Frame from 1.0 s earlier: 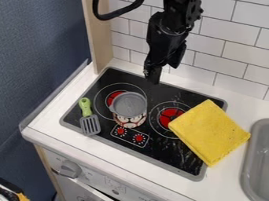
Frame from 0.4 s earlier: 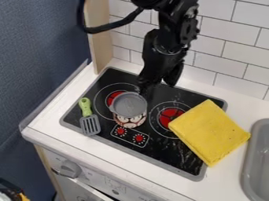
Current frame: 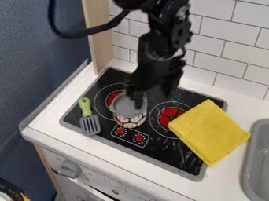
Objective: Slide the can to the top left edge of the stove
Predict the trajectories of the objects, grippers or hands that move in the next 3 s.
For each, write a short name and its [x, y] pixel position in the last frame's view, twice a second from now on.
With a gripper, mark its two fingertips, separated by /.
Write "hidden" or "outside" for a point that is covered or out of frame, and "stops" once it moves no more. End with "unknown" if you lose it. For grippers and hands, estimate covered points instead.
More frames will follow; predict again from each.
patterned can with gray lid: [129, 110] [129, 110] [129, 110] [130, 107] [126, 92] [122, 86] [118, 80]
black robot gripper: [138, 108]/[167, 99] [127, 121]/[161, 113] [116, 134]/[156, 127] [120, 130]/[148, 126] [124, 113]/[148, 105] [121, 104]/[143, 96] [118, 95]/[139, 87]

